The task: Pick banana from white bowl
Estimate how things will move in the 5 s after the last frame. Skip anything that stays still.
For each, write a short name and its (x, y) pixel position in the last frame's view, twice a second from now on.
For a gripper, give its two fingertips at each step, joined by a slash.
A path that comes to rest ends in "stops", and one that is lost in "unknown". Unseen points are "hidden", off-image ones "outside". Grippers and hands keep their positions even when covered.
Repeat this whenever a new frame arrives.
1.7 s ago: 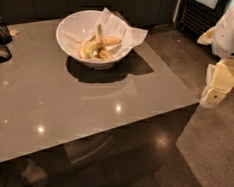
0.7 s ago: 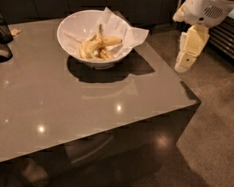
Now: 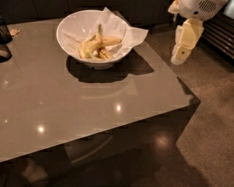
robot gripper: (175, 63)/(169, 11) (160, 52)/(151, 4) (152, 45)/(142, 1) (145, 41)/(137, 0) (133, 37)/(126, 0) (122, 36)/(111, 0) (116, 37)/(105, 5) (113, 38)/(104, 13) (113, 39)/(105, 18) (110, 41)/(102, 22) (107, 43)/(100, 25)

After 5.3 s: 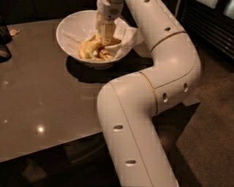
yellow banana: (100, 44) (100, 44) (100, 44) (100, 44) (100, 44) (101, 45) (101, 45) (102, 40) (102, 35) (103, 31) (102, 30)
robot gripper: (105, 45)/(98, 28) (105, 47)/(98, 32) (106, 49)/(98, 34) (106, 50)/(99, 35) (106, 50)/(99, 37) (106, 49)/(100, 38) (106, 49)/(101, 39) (108, 42)/(103, 33) (110, 36)/(105, 26) (111, 32)/(105, 21) (111, 31)/(105, 20)

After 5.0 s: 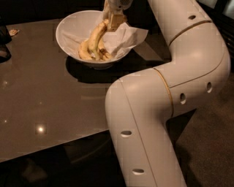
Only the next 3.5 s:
yellow banana: (102, 30) (106, 25) (105, 24) (106, 28) (107, 33) (107, 38) (105, 42) (97, 48)
robot gripper: (111, 31)/(105, 20) (115, 27)/(110, 16) (114, 27)/(109, 15) (115, 31)/(111, 19) (116, 37)/(112, 25) (117, 43)/(112, 30) (114, 46)/(109, 34) (106, 55)/(103, 40)

